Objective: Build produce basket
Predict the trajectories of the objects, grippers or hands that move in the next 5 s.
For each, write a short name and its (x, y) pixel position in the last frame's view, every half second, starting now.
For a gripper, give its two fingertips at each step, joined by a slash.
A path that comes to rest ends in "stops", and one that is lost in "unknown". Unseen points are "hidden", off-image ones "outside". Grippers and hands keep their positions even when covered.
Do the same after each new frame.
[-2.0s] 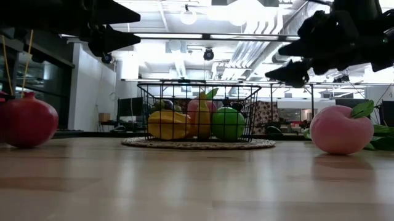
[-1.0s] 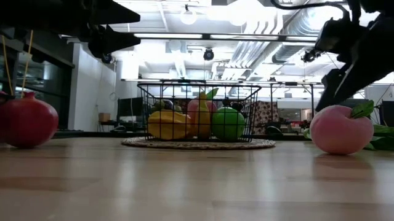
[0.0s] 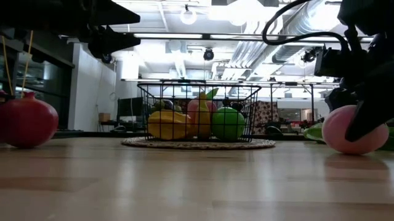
pink peach with leaf: (355, 130) (300, 96) (246, 63) (219, 42) (216, 42) (222, 63) (227, 76) (220, 86) (223, 97) (225, 98) (229, 100)
robot's right gripper: (345, 139)/(326, 138) (324, 121)/(311, 124) (236, 62)/(233, 74) (204, 22)/(207, 38) (202, 25)/(205, 41) (210, 61)/(222, 68) (212, 70)/(225, 79) (200, 89)/(216, 91) (207, 98)/(222, 97) (209, 99)/(224, 99) (216, 90)/(230, 90)

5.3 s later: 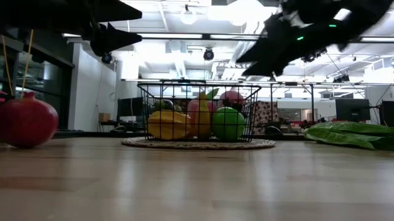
red pomegranate: (27, 122) (27, 122) (27, 122) (21, 122) (10, 122) (0, 122) (0, 119) hidden (91, 78) (163, 52) (170, 44)
robot's left gripper: (142, 37)/(142, 15) (143, 33)/(139, 9) (145, 42)/(144, 17) (69, 85)/(69, 71) (36, 113)/(34, 113) (11, 127)/outside outside outside (137, 63)/(122, 49) (188, 39)/(187, 22) (175, 38)/(173, 18)
robot's right gripper: (234, 66)/(241, 76) (258, 22)/(252, 45) (255, 25)/(250, 47) (255, 32)/(250, 53) (255, 35)/(250, 55) (255, 37)/(251, 56) (254, 37)/(251, 57) (254, 38)/(251, 58) (254, 40)/(251, 59) (254, 44)/(251, 62) (254, 44)/(251, 63)

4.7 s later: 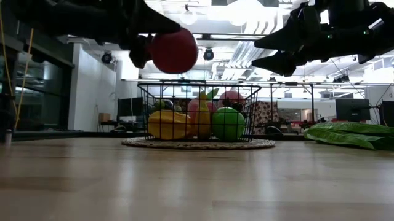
red pomegranate: (174, 50) (167, 39) (155, 45) (152, 47) (155, 23) (132, 22) (122, 22) (122, 22) (141, 37) (156, 57) (172, 77)
robot's left gripper: (180, 46)/(180, 27) (174, 37)/(171, 17) (162, 30)/(160, 34) (160, 33)/(156, 46) (167, 16)/outside (141, 24)/(134, 4) (131, 21)/outside (131, 21)/outside (142, 36)/(145, 19) (164, 56)/(178, 48) (167, 71)/(182, 67)
robot's right gripper: (254, 45)/(251, 63) (254, 44)/(251, 62) (254, 44)/(251, 62) (254, 44)/(251, 62) (254, 45)/(251, 63) (254, 46)/(251, 64) (254, 46)/(251, 64) (254, 44)/(251, 63) (254, 37)/(250, 57) stops

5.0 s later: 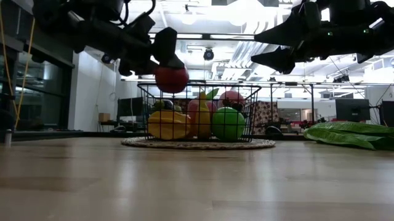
red pomegranate: (172, 77) (175, 81) (180, 96) (183, 97) stops
robot's left gripper: (167, 71)/(182, 67) (171, 74)/(186, 70) (166, 75)/(185, 69) (174, 74)/(191, 68) (150, 33)/(151, 14) (120, 27)/outside stops

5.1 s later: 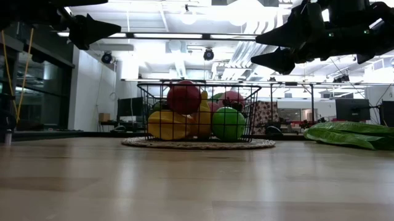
red bell pepper: hidden hidden hidden hidden hidden hidden hidden hidden (134, 23) (150, 27) (150, 27)
robot's left gripper: (121, 27)/outside (121, 28)/outside (74, 74)/(57, 42) outside outside outside outside (65, 57)/(42, 47) (159, 39)/(157, 23) (162, 32)/(158, 12) (162, 33)/(159, 14)

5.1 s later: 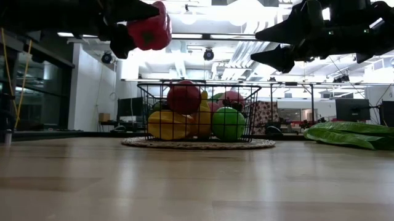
red bell pepper: (150, 27) (150, 28) (172, 45) (176, 79) (175, 90) (173, 92) (168, 96) (164, 100) stops
robot's left gripper: (162, 33)/(159, 14) (162, 34)/(160, 16) (173, 48)/(185, 38) (171, 87)/(187, 86) (170, 94)/(187, 93) (170, 93)/(187, 93) (166, 78)/(186, 78) (163, 40)/(176, 26) (136, 38)/(135, 16) (136, 33)/(133, 9) (136, 33)/(133, 9)

